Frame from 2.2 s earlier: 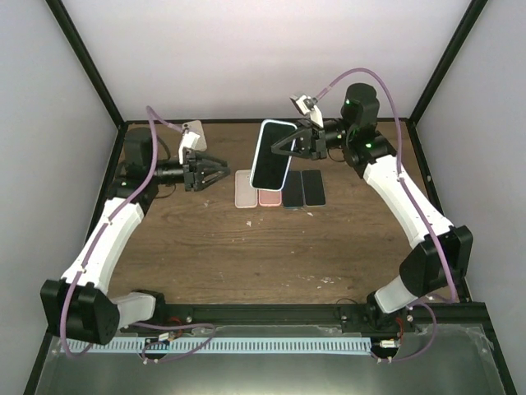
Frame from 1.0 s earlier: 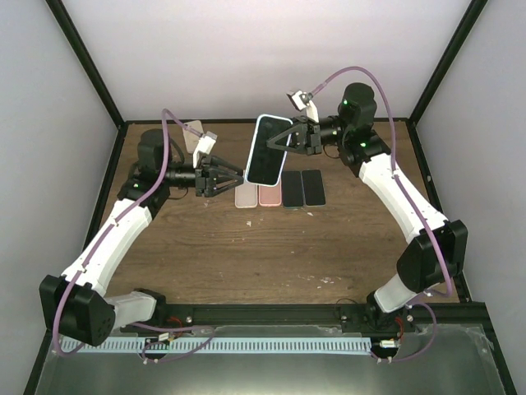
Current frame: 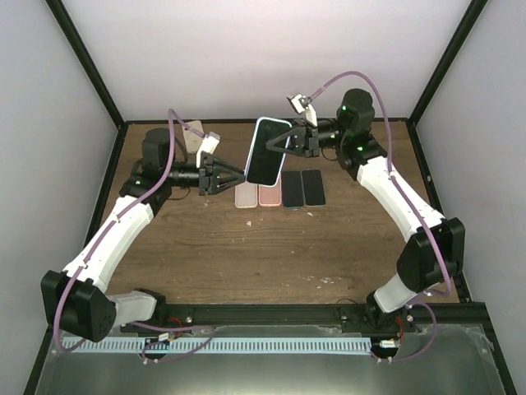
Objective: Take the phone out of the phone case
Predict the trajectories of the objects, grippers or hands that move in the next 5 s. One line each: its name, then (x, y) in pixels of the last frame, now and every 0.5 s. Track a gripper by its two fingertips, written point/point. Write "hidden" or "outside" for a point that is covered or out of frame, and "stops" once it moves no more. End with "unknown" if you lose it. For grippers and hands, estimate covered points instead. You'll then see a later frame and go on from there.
black phone: (268, 151) (260, 158) (256, 165) (256, 167) (259, 168) (259, 172) (258, 173) (256, 175) (243, 166) (226, 153) (220, 148)
light blue phone case: (268, 151) (260, 158) (256, 165) (256, 167) (259, 168) (259, 172) (258, 173) (256, 175) (243, 166) (227, 154) (221, 150)
robot's left gripper: (244, 174)/(245, 178) (246, 175)/(247, 178) (245, 176)/(247, 179) (247, 177)/(247, 178) (249, 179)/(249, 180) (248, 181)/(249, 182) (250, 182)/(251, 185) (249, 181)/(251, 184) (239, 175)/(240, 175) (220, 159)/(220, 158) (217, 155)/(217, 153)
robot's right gripper: (266, 146)/(265, 145) (257, 153)/(256, 152) (253, 163)/(252, 161) (253, 163)/(252, 162) (254, 164)/(252, 160) (261, 153)/(261, 153) (259, 156)/(259, 155) (257, 162)/(256, 162) (253, 153)/(250, 150) (250, 141)/(259, 130) (217, 173)/(227, 154)

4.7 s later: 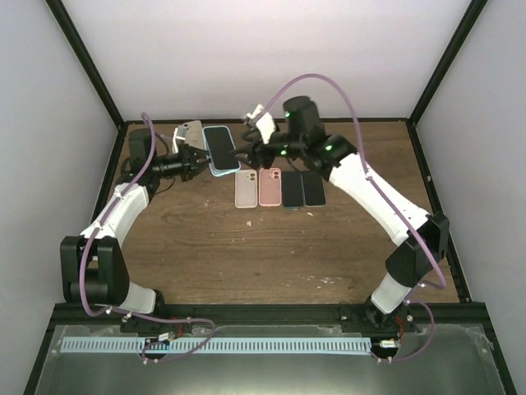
black phone: (220, 148) (220, 147) (221, 149) (221, 152) (222, 154) (232, 148) (242, 141) (252, 134) (253, 135) (253, 135) (248, 136)
light blue phone case: (221, 151) (220, 149) (220, 151) (220, 152) (220, 154) (220, 164) (220, 174) (219, 184) (221, 186) stops
robot's left gripper: (217, 157)/(217, 156) (217, 154)/(218, 153) (216, 155)/(216, 154) (216, 155)/(216, 153) (216, 159)/(217, 158) (217, 166)/(217, 165) (210, 174)/(212, 173) (213, 189)/(214, 189) (214, 191)/(215, 190) (215, 193)/(218, 191) (201, 190)/(218, 182)
robot's right gripper: (231, 154)/(241, 138) (217, 168)/(226, 151) (219, 166)/(226, 151) (219, 161)/(222, 155) (222, 161)/(222, 159) (224, 165)/(224, 163) (230, 132)/(231, 130) (255, 134)/(256, 132) stops

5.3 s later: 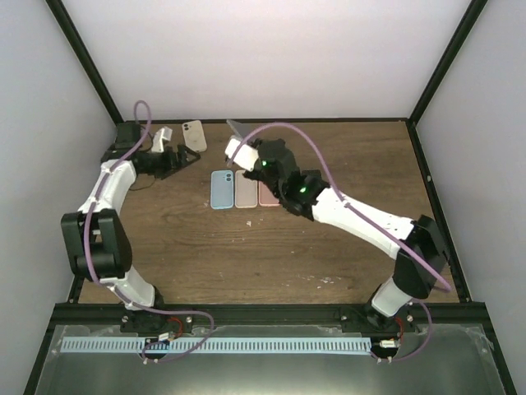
black phone: (245, 137) (227, 148) (209, 156) (206, 157) (203, 153) (204, 148) (214, 148) (227, 150) (240, 151) (286, 148) (317, 157)
robot's left gripper: (183, 166)/(199, 156) (189, 162)/(192, 146) (194, 159)/(194, 147) (198, 157)/(198, 155) (197, 156)/(197, 154) (195, 145)/(195, 144) (211, 138)/(211, 138) (232, 140)/(232, 140) (236, 141)/(237, 140) (186, 104)/(205, 90) (162, 109)/(179, 85)
robot's right gripper: (246, 143)/(247, 141) (225, 161)/(225, 160) (209, 176)/(209, 174) (206, 179)/(206, 178) (196, 188)/(197, 168) (200, 188)/(208, 158) (243, 148)/(251, 138) (249, 154)/(250, 151) (248, 156)/(248, 157) (290, 152)/(290, 152) (322, 167)/(323, 168)

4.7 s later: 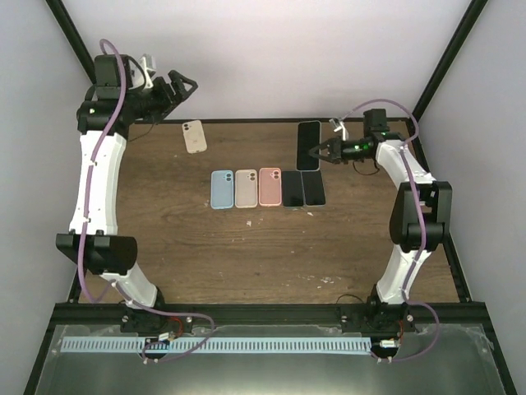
black phone: (308, 146) (323, 165) (339, 178) (344, 184) (342, 184) (339, 183) (337, 183) stops
robot's left gripper: (174, 104)/(194, 85) (157, 106)/(172, 80) (150, 90)/(163, 64) (152, 93)/(165, 67) (165, 135)/(182, 116) (168, 139)/(188, 126) (169, 140)/(189, 127) (161, 115)/(181, 99) (165, 101)/(183, 81) (162, 96)/(180, 74) (154, 125)/(180, 115)
robot's right gripper: (310, 154)/(310, 154) (328, 174)/(329, 175) (344, 184)/(345, 185) (348, 189)/(349, 189) (343, 198)/(344, 198) (341, 189)/(342, 189) (340, 187)/(342, 189) (331, 186)/(345, 192) (332, 184)/(350, 189) (340, 168)/(359, 172) (325, 140)/(339, 139)

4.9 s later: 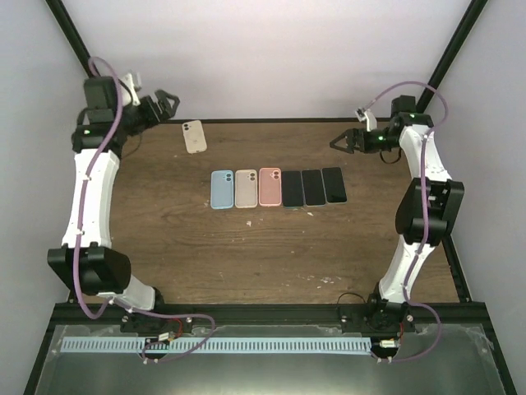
robot's left gripper: (153, 112)/(177, 100) (164, 144)/(190, 140) (175, 136)/(200, 133) (178, 143)/(202, 141) (181, 143)/(205, 140) (180, 148)/(202, 145) (181, 148)/(190, 146) (174, 163)/(193, 161) (180, 143)/(205, 143) (180, 145)/(200, 145) (179, 149)/(198, 148)
robot's right gripper: (331, 145)/(347, 146) (315, 134)/(327, 131) (316, 136)/(328, 130) (315, 139)/(327, 134) stops

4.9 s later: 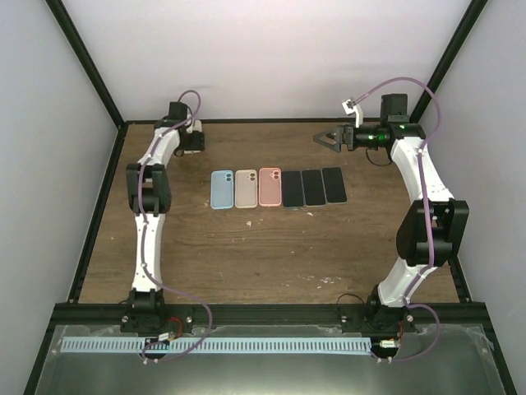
phone in cream case: (192, 137) (179, 170) (171, 182) (170, 181) (172, 180) (187, 161) (218, 157) (236, 161) (242, 162) (249, 156) (254, 157)
robot's left gripper: (179, 147)/(199, 146) (166, 180)/(186, 182) (155, 189)/(181, 189) (158, 185)/(178, 184) (159, 184)/(180, 182) (175, 163)/(197, 166) (205, 160)/(226, 170) (221, 166)/(241, 181) (222, 165)/(241, 182) (220, 151)/(241, 175) (248, 169)/(255, 190)
robot's right gripper: (315, 138)/(326, 134) (316, 137)/(327, 132) (316, 143)/(327, 139) (316, 145)/(328, 140) (317, 146)/(328, 140) (307, 148)/(317, 142) (260, 158)/(266, 158) (247, 157)/(250, 157) (247, 160)/(248, 160) (260, 148)/(260, 149) (268, 158)/(269, 159)

